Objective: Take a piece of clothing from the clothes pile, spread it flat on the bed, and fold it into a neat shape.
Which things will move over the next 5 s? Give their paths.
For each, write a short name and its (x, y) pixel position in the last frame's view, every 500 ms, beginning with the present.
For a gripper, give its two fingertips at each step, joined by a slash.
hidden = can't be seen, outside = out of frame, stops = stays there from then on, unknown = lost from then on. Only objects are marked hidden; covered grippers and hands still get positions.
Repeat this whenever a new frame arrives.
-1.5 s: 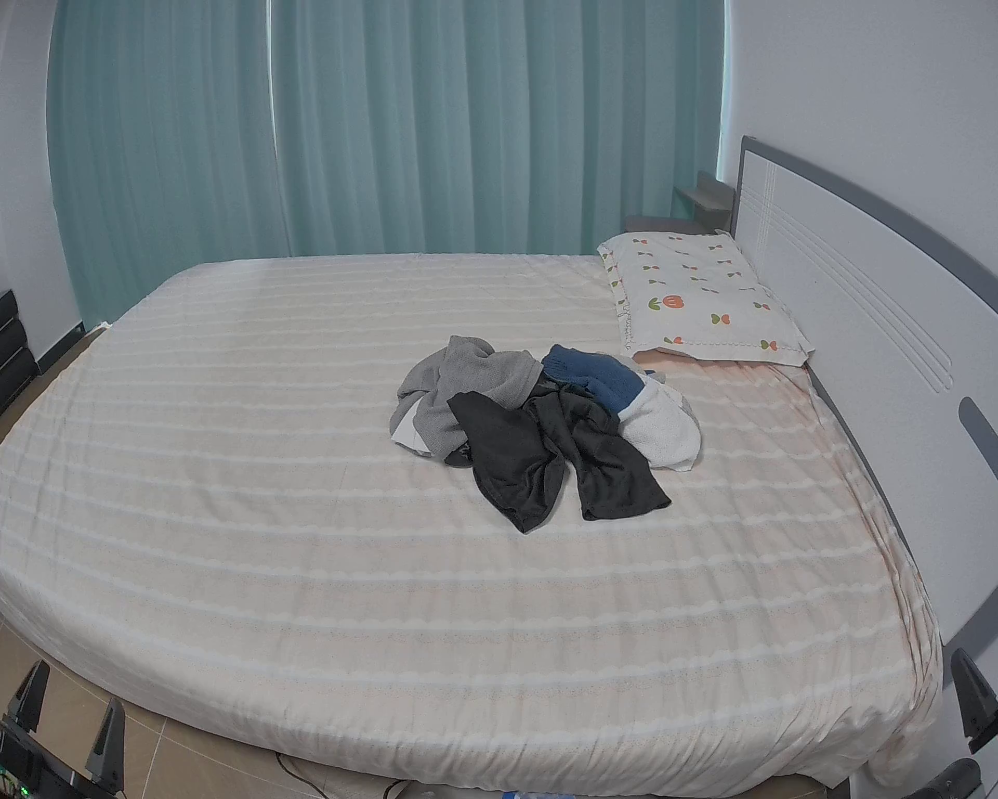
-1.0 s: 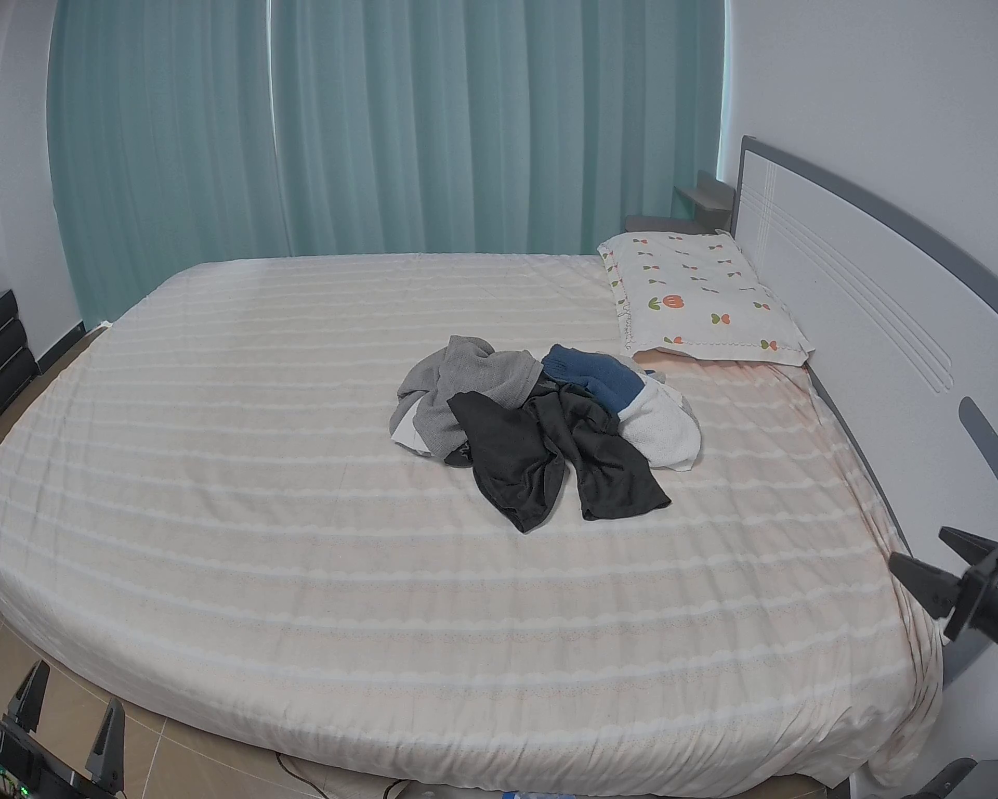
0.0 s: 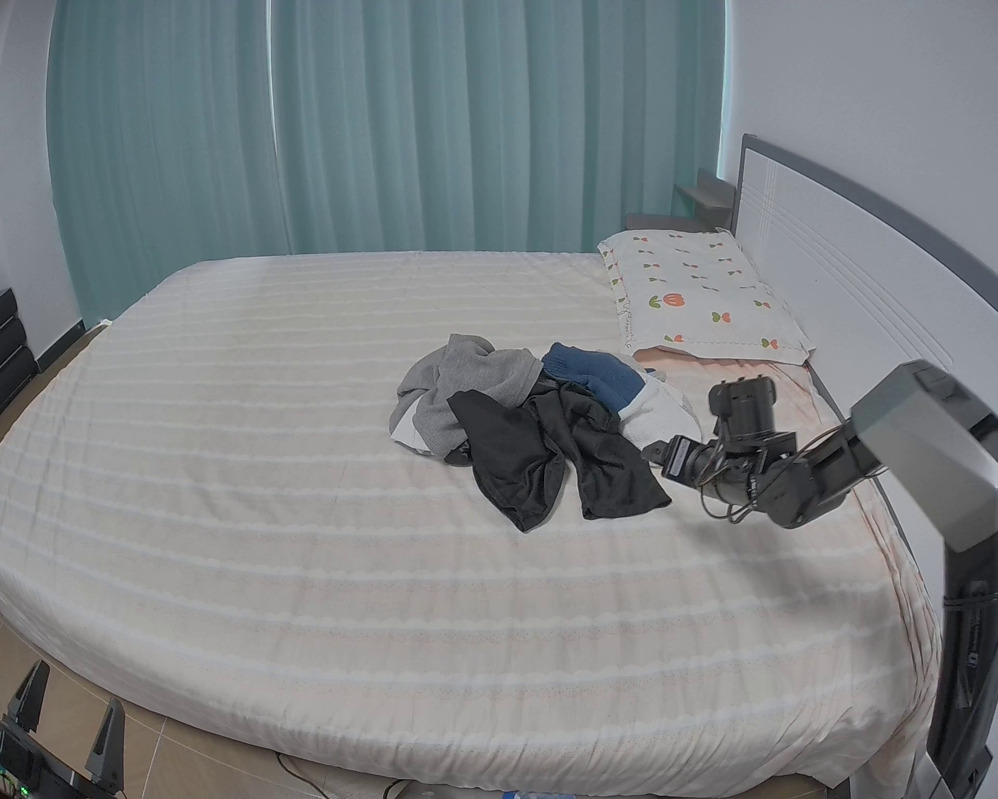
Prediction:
black long-sleeved shirt: (555, 448) (555, 448) (555, 448) (555, 449) (554, 452) (559, 458) (577, 487) (589, 521) (613, 521) stops
robot's left gripper: (48, 665)/(117, 702) (48, 665)/(117, 702) (48, 665)/(117, 702) (48, 665)/(117, 702) (48, 665)/(117, 702) (48, 665)/(117, 702) (48, 665)/(117, 702) (48, 665)/(117, 702) (53, 666)/(124, 708) (32, 616)/(90, 657) (144, 563)/(213, 595)
robot's right gripper: (649, 446)/(707, 470) (622, 479)/(675, 505) (622, 470)/(670, 501) (633, 474)/(651, 487) (641, 486)/(643, 488) (660, 530)/(663, 532) (705, 534)/(708, 537) (731, 504)/(733, 507) (773, 462)/(774, 465) stops

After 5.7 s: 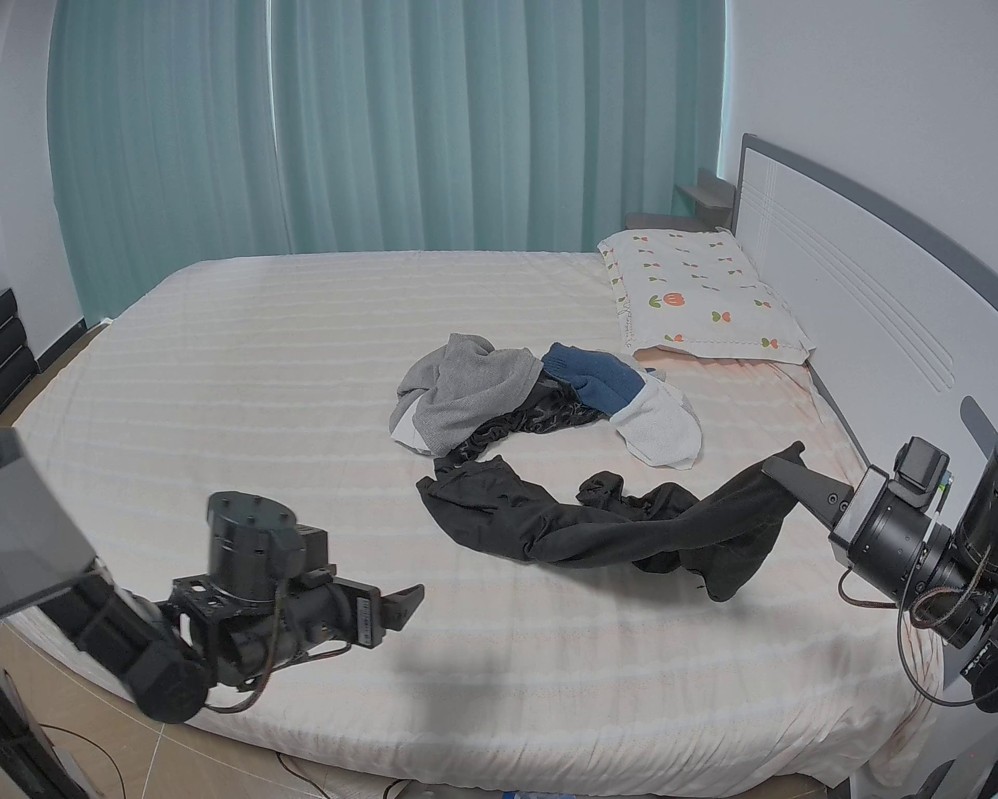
black long-sleeved shirt: (614, 524) (618, 517) (620, 514) (621, 513) (621, 514) (623, 517) (624, 517) (631, 497) (644, 463) (653, 442) (658, 465)
robot's left gripper: (335, 572)/(419, 592) (416, 548)/(494, 554) (448, 530)/(519, 531) (453, 525)/(520, 521) (481, 516)/(488, 515) (452, 475)/(456, 474) (476, 511)/(480, 511) (519, 554)/(523, 553) (511, 542)/(515, 542) (494, 513)/(498, 512) (435, 536)/(439, 536)
robot's right gripper: (775, 454)/(777, 457) (784, 437)/(785, 440) (794, 428)/(795, 431) (794, 431)/(795, 434) (794, 432)/(795, 435) (798, 431)/(799, 433) (798, 433)/(799, 436) (785, 417)/(786, 420) (739, 264)/(740, 269) (733, 204)/(734, 210) (756, 237)/(757, 242)

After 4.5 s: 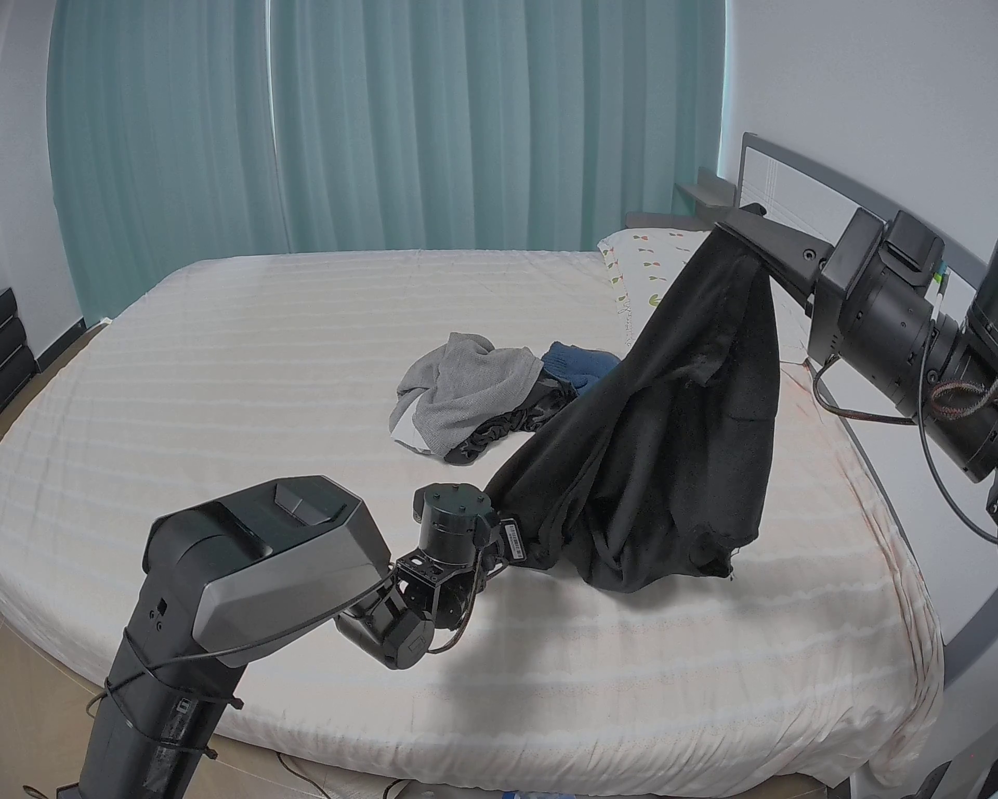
black long-sleeved shirt: (653, 442) (658, 465) (662, 488) (658, 475) (648, 455) (629, 437) (611, 419) (588, 436) (558, 506) (552, 529) (552, 524)
robot's left gripper: (494, 513)/(498, 512) (435, 536)/(439, 536) (430, 563)/(434, 563) (428, 561)/(496, 580) (447, 525)/(515, 540) (476, 529)/(480, 529) (438, 433)/(442, 431) (374, 389)/(378, 386) (372, 474)/(375, 471) (388, 516)/(390, 513) (386, 512)/(388, 508)
robot's right gripper: (733, 204)/(734, 210) (756, 237)/(757, 242) (744, 263)/(746, 267) (748, 221)/(749, 226) (735, 210)/(737, 215) (734, 234)/(736, 239) (709, 246)/(711, 250) (752, 194)/(754, 198) (755, 344)/(756, 348) (732, 394)/(734, 397) (723, 401)/(725, 405)

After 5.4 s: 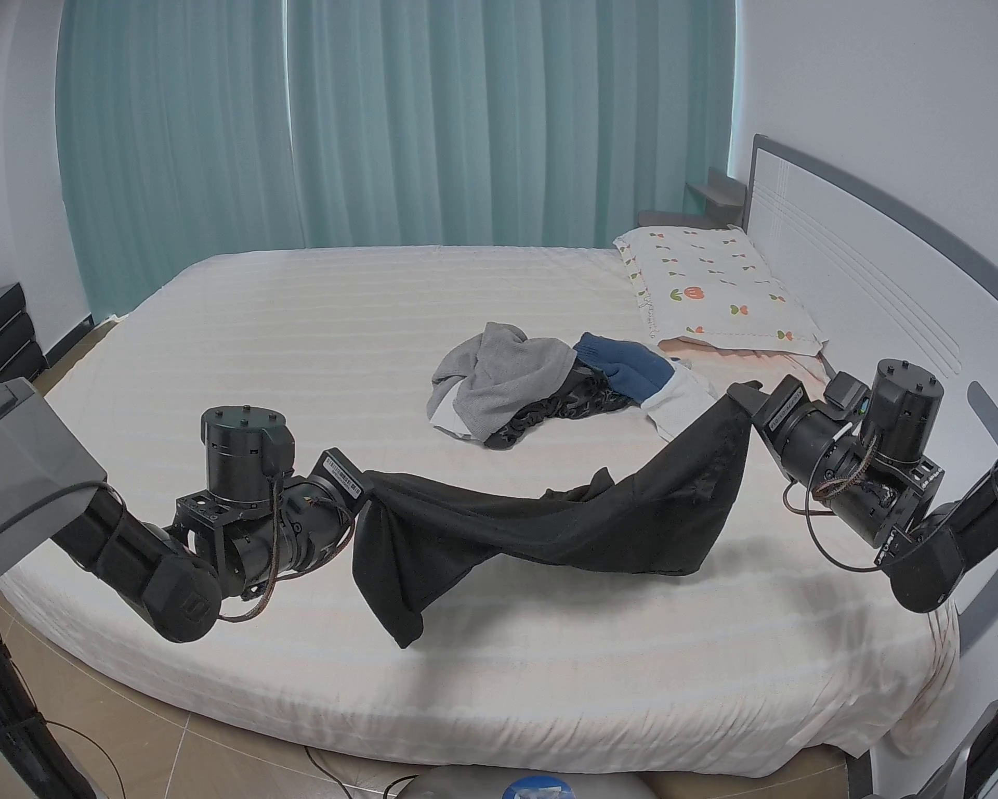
black long-sleeved shirt: (554, 518) (564, 501) (574, 495) (568, 502) (562, 516) (568, 524) (599, 483) (608, 451) (584, 477) (551, 528) (532, 572)
robot's left gripper: (373, 490)/(375, 487) (360, 467)/(362, 463) (354, 460)/(357, 456) (349, 459)/(351, 455) (346, 467)/(349, 463) (367, 492)/(369, 488) (356, 486)/(359, 482) (336, 463)/(339, 459) (337, 452)/(339, 448) (366, 477)/(368, 473) (383, 502)/(392, 489)
robot's right gripper: (736, 382)/(738, 386) (742, 340)/(743, 344) (749, 317)/(750, 320) (736, 315)/(737, 318) (732, 350)/(733, 354) (746, 347)/(747, 350) (781, 267)/(782, 272) (799, 139)/(801, 145) (688, 192)/(691, 196) (649, 274)/(653, 277) (601, 373)/(646, 401)

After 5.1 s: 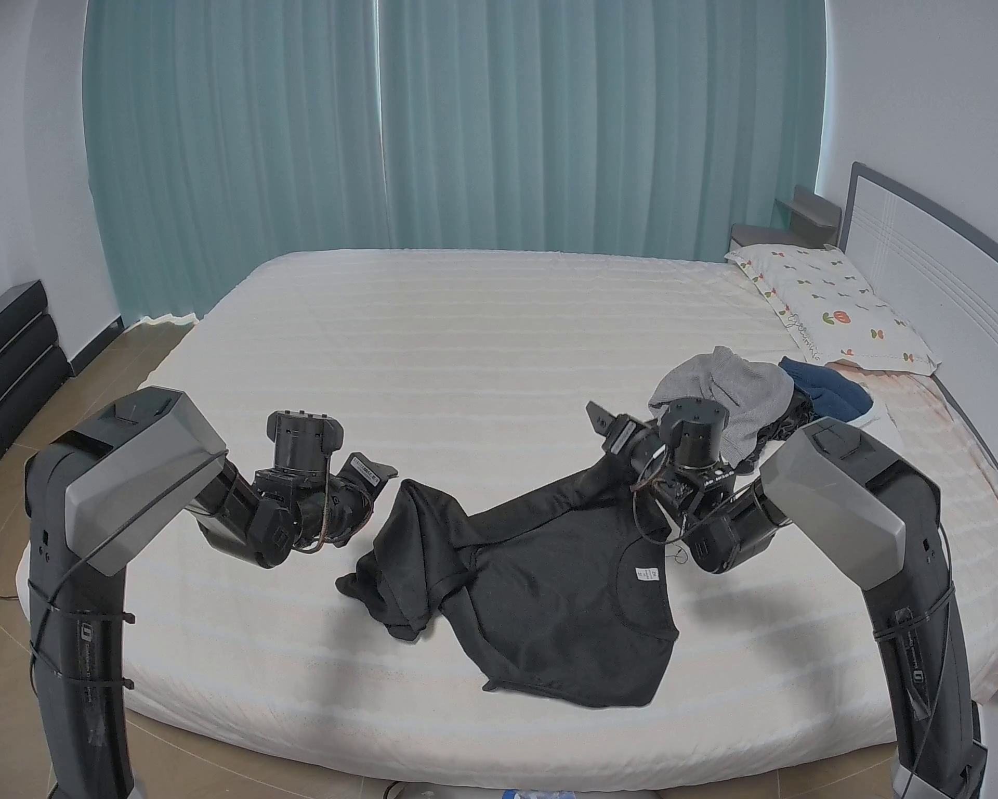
robot's left gripper: (370, 510)/(393, 475) (332, 522)/(367, 468) (360, 579)/(410, 530) (381, 597)/(448, 570) (393, 589)/(400, 586) (330, 511)/(334, 508) (320, 463)/(323, 459) (318, 478)/(321, 474) (320, 510)/(324, 507) (314, 527)/(317, 524) (313, 521)/(317, 518)
robot's right gripper: (598, 398)/(648, 426) (659, 454)/(704, 485) (708, 495)/(744, 537) (711, 523)/(746, 565) (710, 528)/(745, 569) (699, 546)/(736, 585) (673, 595)/(719, 621) (638, 625)/(688, 640) (685, 643)/(688, 644) (715, 632)/(717, 633) (644, 636)/(691, 648)

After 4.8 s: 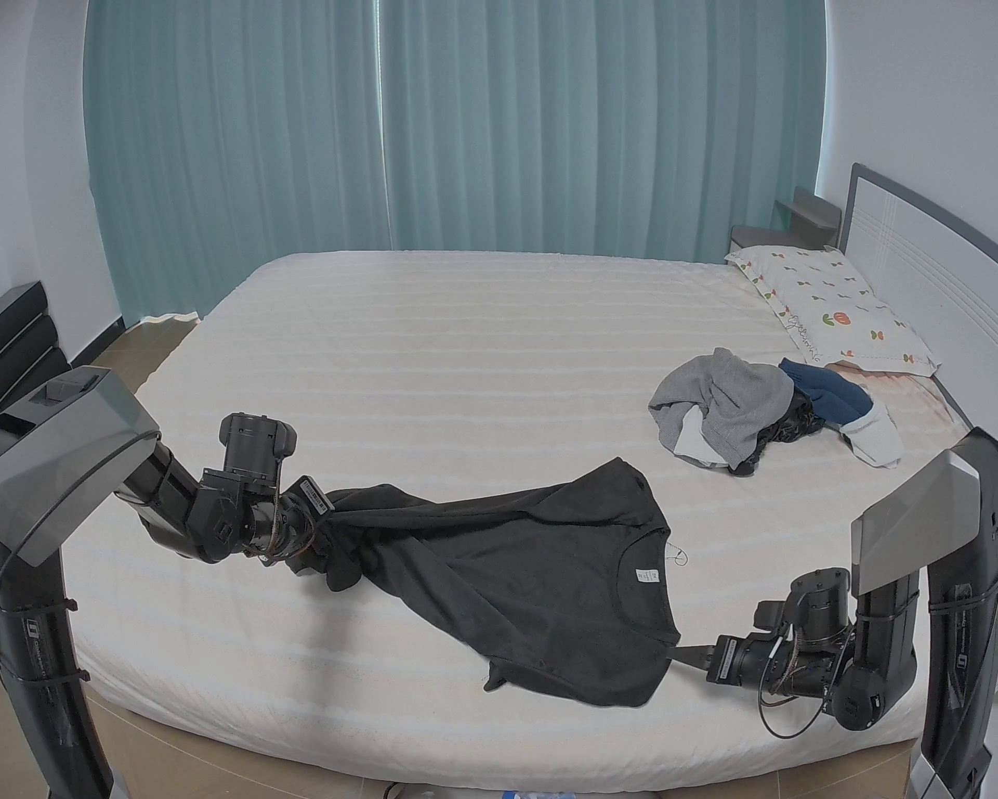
black long-sleeved shirt: (521, 577) (521, 577) (527, 583) (534, 589) (540, 593) (541, 588) (543, 582) (543, 583) (542, 583) (541, 581) (493, 554)
robot's left gripper: (312, 524)/(316, 520) (314, 523)/(317, 520) (315, 527)/(318, 524) (311, 550)/(315, 547) (292, 552)/(297, 549) (283, 467)/(286, 464) (288, 538)/(324, 500) (286, 572)/(337, 536) (303, 570)/(356, 541) (308, 511)/(310, 508) (255, 429)/(256, 426)
robot's right gripper: (675, 643)/(705, 649) (626, 637)/(675, 647) (639, 644)/(660, 648) (700, 636)/(703, 637) (748, 611)/(750, 612) (762, 589)/(764, 590) (759, 596)/(761, 597) (756, 600)/(759, 601) (752, 605)/(754, 606) (749, 609)/(751, 610) (754, 601)/(756, 602)

